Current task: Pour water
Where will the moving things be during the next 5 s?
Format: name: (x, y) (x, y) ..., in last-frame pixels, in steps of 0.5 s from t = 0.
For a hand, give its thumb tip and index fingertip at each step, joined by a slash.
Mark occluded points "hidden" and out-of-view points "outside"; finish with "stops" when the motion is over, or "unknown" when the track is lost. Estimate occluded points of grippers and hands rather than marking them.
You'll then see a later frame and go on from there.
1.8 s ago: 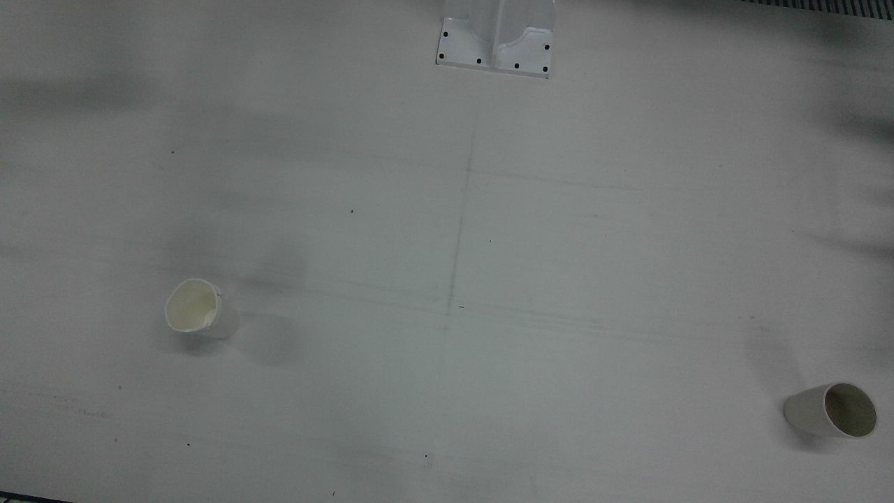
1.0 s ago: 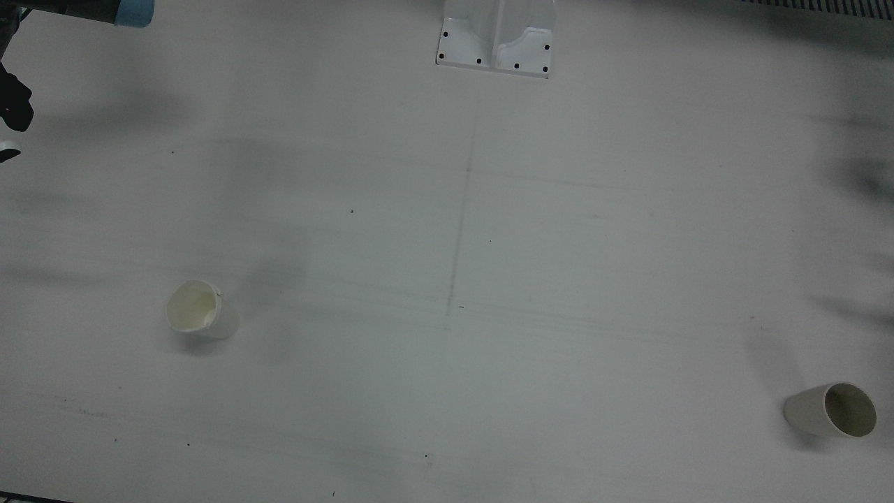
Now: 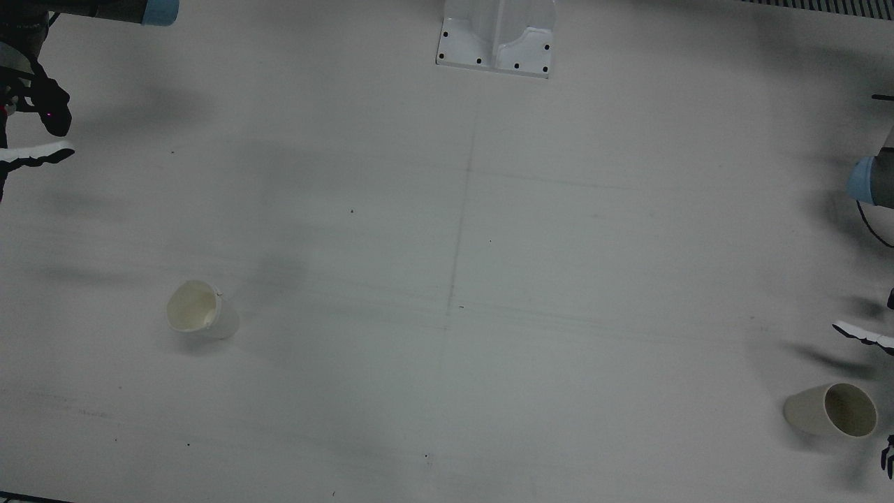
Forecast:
gray-beige cup: (830, 411) (830, 411) (830, 411) (831, 409) (834, 406) (839, 404) (842, 400) (844, 396) stops
left robot hand: (74, 149)/(0, 279) (83, 151)/(0, 283) (91, 152)/(0, 286) (93, 153)/(0, 287) (101, 156)/(0, 296) (112, 159)/(0, 309) (130, 176)/(15, 326) (158, 208)/(45, 348) (185, 240)/(76, 370) (205, 254)/(100, 378) (222, 257)/(119, 378)
right robot hand: (833, 324)/(891, 476) (819, 338)/(878, 484) (806, 352)/(864, 489) (806, 375)/(835, 450) (808, 382)/(826, 434) (811, 381)/(829, 431) (815, 378)/(833, 427) (819, 374)/(836, 422) (823, 369)/(840, 418) stops

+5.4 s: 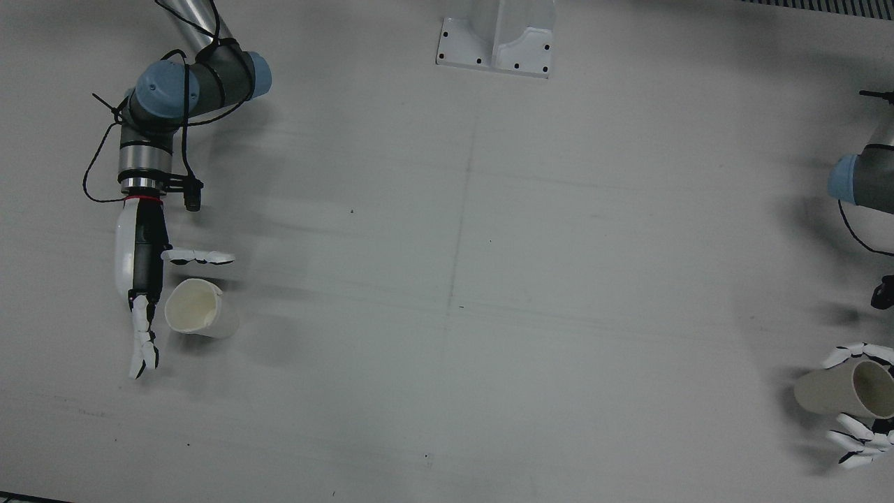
white paper cup: (201, 309) (206, 303) (211, 297) (210, 292) (200, 288) (200, 286) (201, 284) (206, 281) (211, 277) (217, 273) (241, 263)
gray-beige cup: (845, 390) (845, 390) (845, 390) (845, 389) (846, 388) (847, 388) (848, 388) (798, 376) (733, 359) (667, 342) (627, 324)
left robot hand: (235, 258)/(134, 377) (239, 261)/(166, 351) (244, 264)/(199, 325) (245, 263)/(206, 322) (239, 258)/(169, 359) (239, 265)/(186, 338) (239, 273)/(207, 312) (244, 272)/(218, 303) (252, 267)/(225, 299) (259, 262)/(232, 295) (289, 251)/(256, 286)
right robot hand: (823, 367)/(838, 415) (823, 367)/(838, 415) (823, 366)/(838, 415) (823, 366)/(838, 415) (824, 366)/(838, 414) (825, 366)/(839, 414) (825, 366)/(841, 414) (778, 352)/(786, 399) (715, 334)/(715, 380) (652, 315)/(643, 361) (610, 299)/(600, 342)

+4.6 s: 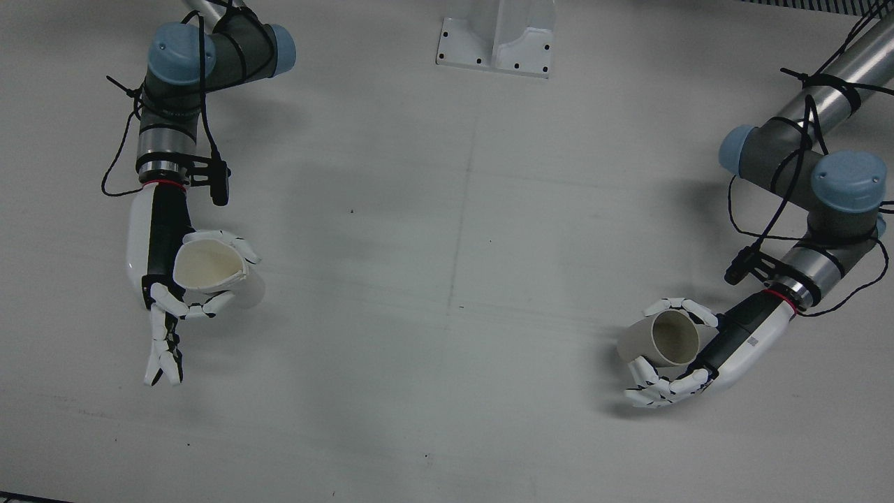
white paper cup: (218, 272) (245, 262) (294, 243) (349, 221) (393, 201) (379, 194) (364, 187) (299, 192) (185, 211) (104, 246) (52, 287)
gray-beige cup: (659, 340) (622, 322) (595, 303) (571, 284) (549, 266) (538, 255) (528, 244) (593, 273) (728, 338) (803, 366) (833, 367)
left robot hand: (260, 261)/(233, 295) (294, 250)/(259, 284) (331, 230)/(308, 267) (369, 207)/(364, 247) (399, 188)/(408, 230) (386, 182)/(394, 224) (372, 177)/(380, 219) (319, 184)/(311, 227) (228, 203)/(191, 246) (183, 214)/(133, 264) (172, 219)/(120, 278)
right robot hand: (644, 313)/(634, 359) (606, 297)/(596, 339) (587, 277)/(567, 319) (574, 256)/(541, 298) (562, 237)/(518, 279) (554, 227)/(507, 267) (547, 217)/(496, 255) (602, 246)/(563, 285) (716, 311)/(704, 355) (781, 340)/(781, 385) (808, 343)/(812, 388)

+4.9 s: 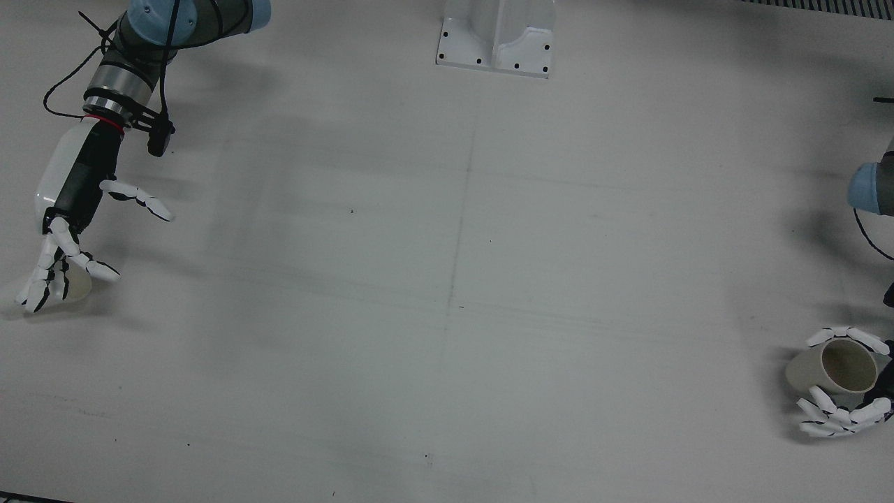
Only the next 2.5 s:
white paper cup: (54, 286) (39, 291) (23, 295) (12, 298) stops
left robot hand: (172, 219)/(120, 278) (175, 219)/(119, 280) (178, 219)/(118, 282) (180, 218)/(115, 284) (180, 215)/(110, 287) (180, 212)/(105, 289)

